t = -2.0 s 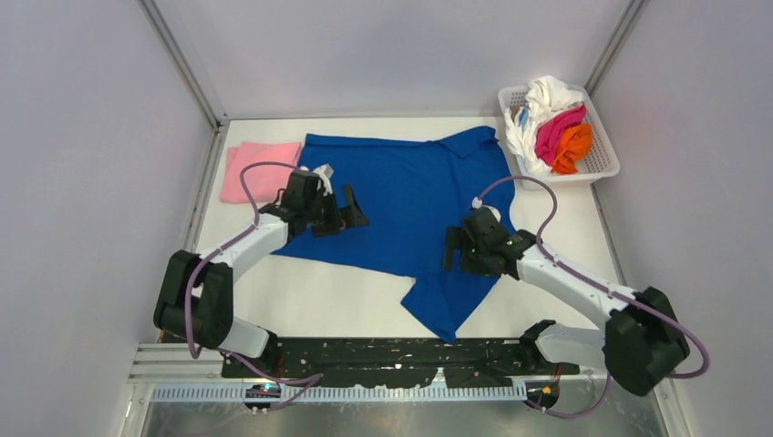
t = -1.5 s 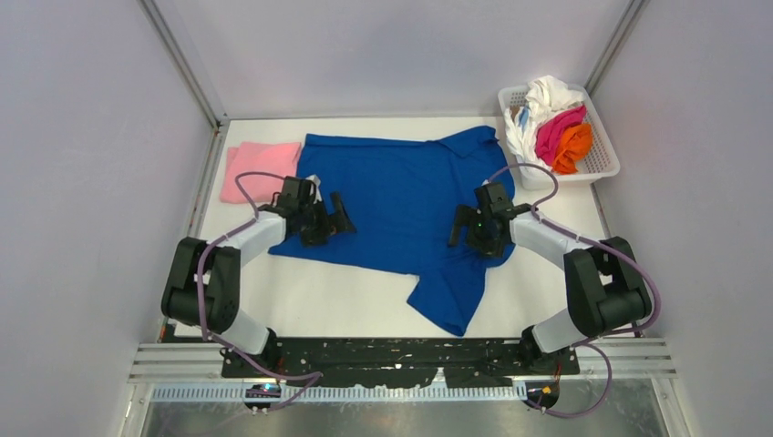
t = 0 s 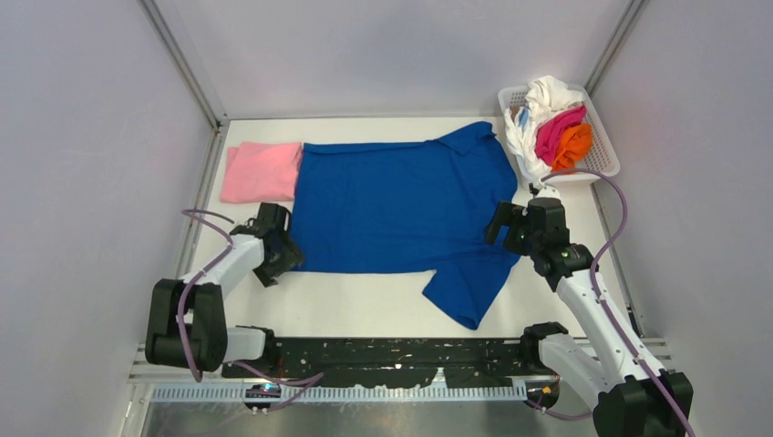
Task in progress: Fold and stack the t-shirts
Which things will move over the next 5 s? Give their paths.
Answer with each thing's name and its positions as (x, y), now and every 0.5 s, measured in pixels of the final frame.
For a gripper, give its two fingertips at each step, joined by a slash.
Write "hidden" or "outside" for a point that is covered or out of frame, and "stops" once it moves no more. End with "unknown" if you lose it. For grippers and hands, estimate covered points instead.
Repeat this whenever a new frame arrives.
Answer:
blue t-shirt: (414, 212) (414, 212) (414, 213) (413, 215) (412, 217) (412, 217) (412, 217) (412, 217) (412, 217) (411, 218) (408, 234)
robot's left gripper: (278, 282)/(297, 266) (284, 274)/(297, 264) (293, 259)/(294, 259) (293, 261)/(293, 261) (291, 278)/(291, 278) (291, 276)/(291, 276) (291, 276)/(291, 276) (290, 276)/(290, 276) (290, 276)/(290, 276) (289, 275)/(289, 275) (279, 281)/(279, 281)
robot's right gripper: (487, 231)/(519, 239) (488, 234)/(520, 242) (490, 233)/(522, 242) (482, 240)/(515, 245) (444, 300)/(472, 284) (444, 322)/(464, 307) (446, 319)/(457, 312) (448, 319)/(456, 314) (456, 315)/(469, 309) (453, 322)/(457, 320) (467, 346)/(468, 346)

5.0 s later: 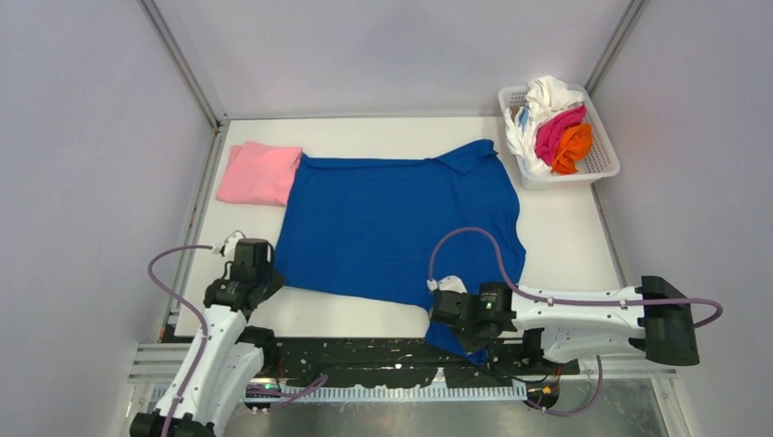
blue t-shirt: (408, 235) (407, 235) (407, 224) (407, 214) (405, 211) (405, 211) (405, 211) (405, 211) (405, 211) (409, 220) (406, 250)
robot's left gripper: (278, 282)/(278, 282) (282, 280)/(282, 280) (285, 245)/(285, 245) (287, 221)/(287, 221) (282, 212)/(297, 201) (280, 212)/(306, 192) (293, 229)/(319, 209) (292, 229)/(319, 210) (308, 229)/(333, 211) (311, 245)/(337, 229) (304, 283)/(332, 267)
robot's right gripper: (468, 348)/(468, 348) (464, 312)/(465, 311) (474, 263)/(475, 262) (476, 230)/(477, 230) (462, 190)/(467, 186) (457, 180)/(490, 169) (421, 222)/(449, 220) (397, 188)/(425, 184) (438, 231)/(469, 229) (445, 254)/(476, 252) (454, 309)/(487, 304)

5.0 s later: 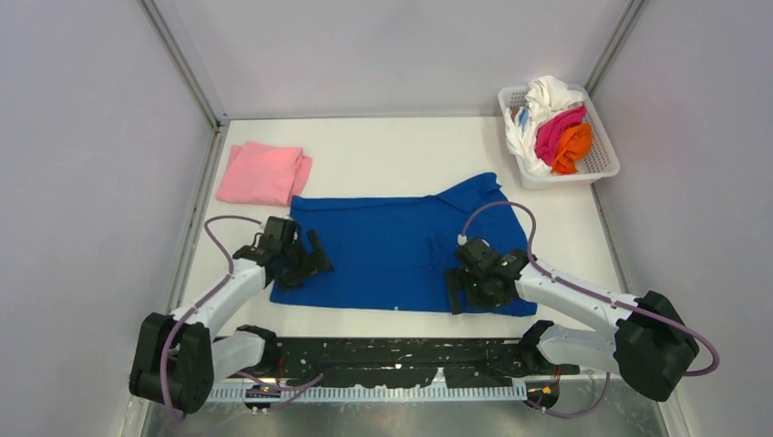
robot's left gripper: (304, 284)/(332, 268) (299, 292)/(328, 275) (280, 237)/(306, 219) (285, 205)/(299, 196) (286, 209)/(297, 202) (289, 204)/(292, 202) (294, 208)/(294, 208) (298, 198)/(298, 198) stops
robot's right gripper: (455, 312)/(487, 306) (453, 311)/(486, 305) (456, 240)/(489, 243) (467, 227)/(500, 233) (473, 226)/(506, 233) (474, 224)/(506, 231) (474, 210)/(507, 218) (461, 177)/(488, 188) (459, 178)/(485, 188) (452, 167)/(471, 176) (463, 175)/(483, 183)

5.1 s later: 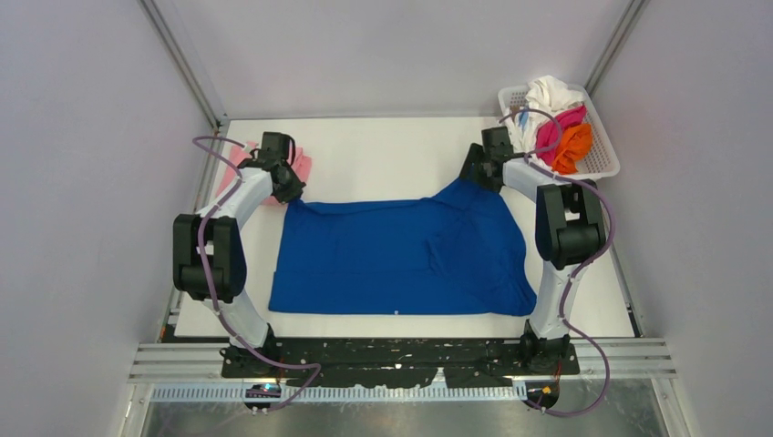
blue t-shirt: (405, 256) (405, 256) (405, 255) (405, 255) (405, 257) (405, 263) (404, 269) stops
robot's left gripper: (298, 196)/(298, 196) (298, 196)/(298, 196) (298, 196)/(298, 196) (298, 196)/(298, 196) (296, 197)/(296, 197) (294, 215)/(294, 215) (285, 222)/(285, 222) (271, 251)/(271, 251) (256, 279)/(282, 255) (288, 254)/(314, 234) (296, 260)/(321, 240)
robot's right gripper: (463, 178)/(484, 185) (454, 175)/(474, 183) (451, 171)/(465, 178) (461, 178)/(462, 178) (478, 175)/(479, 175) (491, 212)/(492, 213) (499, 246)/(500, 246) (482, 283)/(484, 283) (468, 280)/(501, 284) (485, 259)/(516, 271) (479, 283)/(507, 293)

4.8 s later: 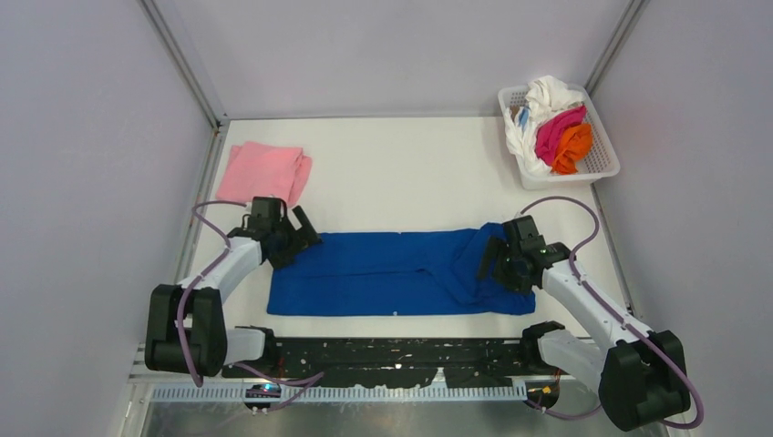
blue t-shirt: (402, 273) (402, 273) (402, 273) (402, 273) (402, 273) (402, 273) (402, 273) (402, 273) (396, 261) (390, 238) (388, 227)
robot's left gripper: (296, 260)/(321, 241) (296, 260)/(321, 241) (296, 259)/(321, 241) (296, 259)/(321, 241) (295, 259)/(321, 241) (293, 260)/(319, 241) (291, 260)/(317, 241) (294, 254)/(320, 236) (306, 266)/(331, 248) (344, 287)/(371, 273) (384, 290)/(412, 279)
robot's right gripper: (478, 278)/(506, 288) (478, 280)/(503, 289) (478, 273)/(501, 281) (488, 276)/(501, 281) (500, 285)/(501, 285) (510, 296)/(511, 296) (504, 294)/(527, 308) (469, 271)/(497, 285) (455, 243)/(481, 259) (426, 159)/(448, 173) (382, 133)/(402, 145)

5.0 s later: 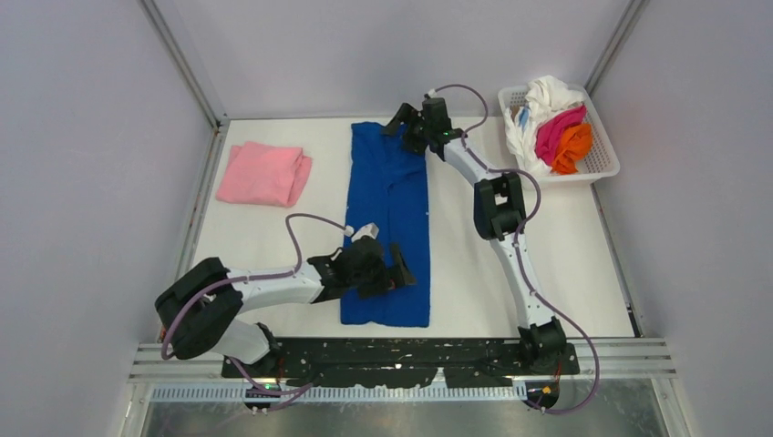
blue t-shirt: (388, 226) (389, 226) (389, 226) (389, 226) (388, 228) (386, 232) (386, 229) (385, 214) (385, 202) (385, 195) (385, 194)
robot's left gripper: (387, 290)/(415, 280) (388, 277)/(418, 275) (332, 310)/(360, 309) (347, 315)/(348, 315) (349, 319)/(349, 319) (347, 323)/(347, 323) (351, 326)/(351, 326) (352, 275)/(352, 275) (353, 222)/(353, 222) (355, 200)/(355, 200) (341, 201)/(362, 188)
robot's right gripper: (379, 132)/(399, 144) (385, 131)/(409, 138) (422, 211)/(450, 212) (415, 277)/(443, 273) (417, 318)/(441, 310) (420, 322)/(427, 320) (423, 324)/(424, 323) (417, 272)/(418, 272) (412, 224)/(413, 224) (413, 204)/(414, 204) (403, 197)/(418, 201)

